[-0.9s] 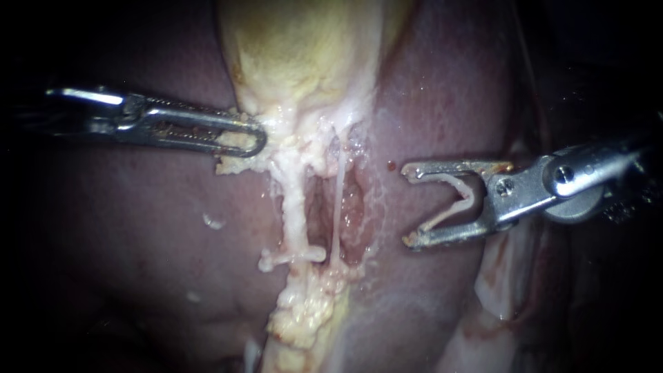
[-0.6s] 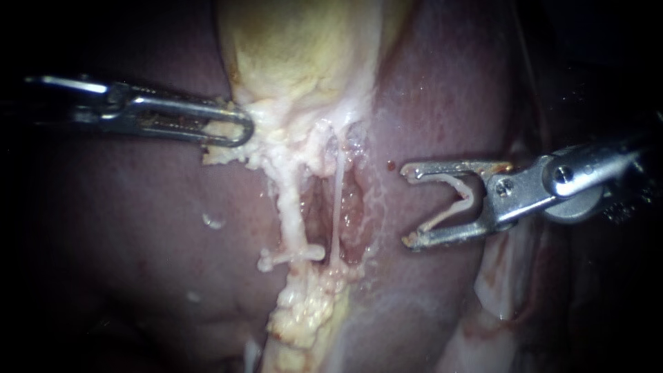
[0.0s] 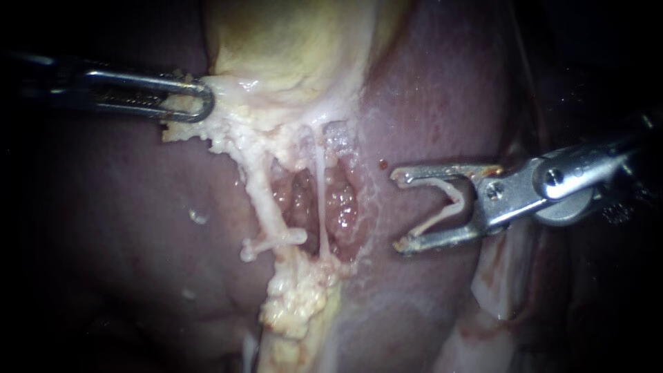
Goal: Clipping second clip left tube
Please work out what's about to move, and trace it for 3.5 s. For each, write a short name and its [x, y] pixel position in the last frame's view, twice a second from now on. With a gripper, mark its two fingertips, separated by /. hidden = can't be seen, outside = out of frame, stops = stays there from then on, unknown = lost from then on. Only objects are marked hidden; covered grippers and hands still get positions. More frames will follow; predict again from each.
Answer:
white surgical clip: [437, 204] [372, 241] [343, 231] [331, 227] [285, 245] [280, 263] [279, 269] [278, 271]
thick white duct: [267, 207] [267, 207] [267, 207] [268, 208] [263, 209] [263, 216] [263, 221] [264, 224]
closed white clip: [273, 242] [273, 242] [273, 242] [275, 243] [270, 251] [273, 265] [274, 272] [275, 277]
right gripper: [393, 175]/[395, 247] [333, 221]/[335, 285] [308, 213]/[308, 267] [293, 212]/[297, 265] [247, 231]/[254, 283] [240, 247]/[246, 301] [238, 260]/[241, 301] [236, 271]/[238, 291]

